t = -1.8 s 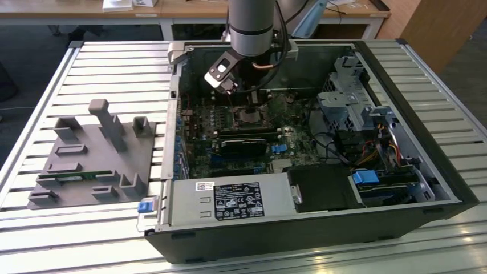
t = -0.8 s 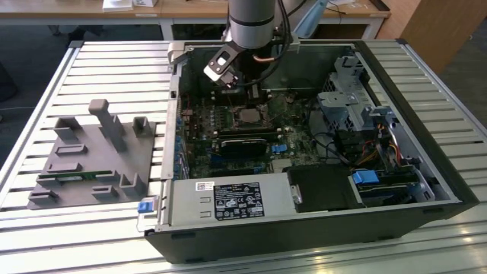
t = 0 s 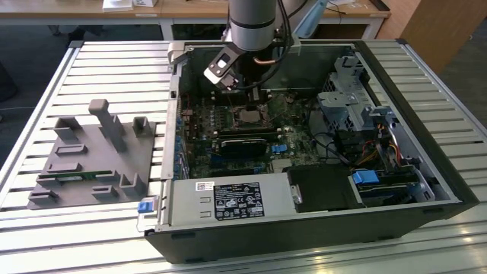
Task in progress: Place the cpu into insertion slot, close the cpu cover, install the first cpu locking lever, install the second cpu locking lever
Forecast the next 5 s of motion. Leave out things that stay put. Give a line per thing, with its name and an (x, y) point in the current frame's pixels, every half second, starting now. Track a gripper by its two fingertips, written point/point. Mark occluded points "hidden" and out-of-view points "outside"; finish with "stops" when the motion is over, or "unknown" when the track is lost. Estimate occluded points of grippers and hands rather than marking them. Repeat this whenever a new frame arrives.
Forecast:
gripper: (251, 113)/(251, 113) (255, 113)/(255, 113) (256, 113)/(256, 113) (257, 113)/(257, 112) (257, 112)/(257, 112) (257, 112)/(257, 112) (258, 110)/(257, 110) (258, 107)/(258, 107) (259, 107)/(259, 107) (262, 107)/(262, 107) (265, 107)/(265, 106)

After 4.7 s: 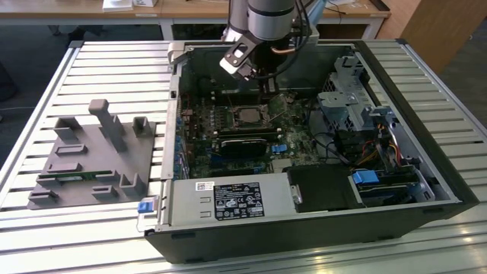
gripper: (263, 107)/(263, 106) (266, 107)/(266, 106) (267, 106)/(267, 106) (269, 106)/(269, 106) (271, 106)/(271, 106) (273, 106)/(273, 106) (275, 106)/(275, 106) (277, 106)/(277, 106) (279, 106)/(279, 106) (282, 106)/(282, 105) (283, 104)/(283, 104)

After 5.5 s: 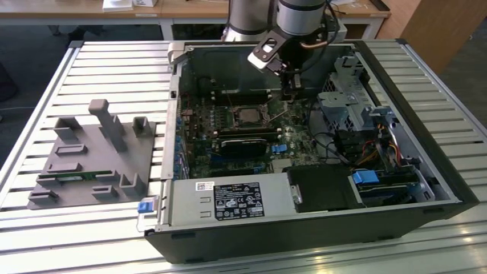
gripper: (284, 103)/(284, 103) (287, 103)/(287, 103) (290, 103)/(290, 103) (290, 103)/(290, 103) (291, 103)/(291, 103) (293, 103)/(293, 103) (294, 103)/(294, 103) (294, 105)/(294, 105) (293, 107)/(293, 107) stops

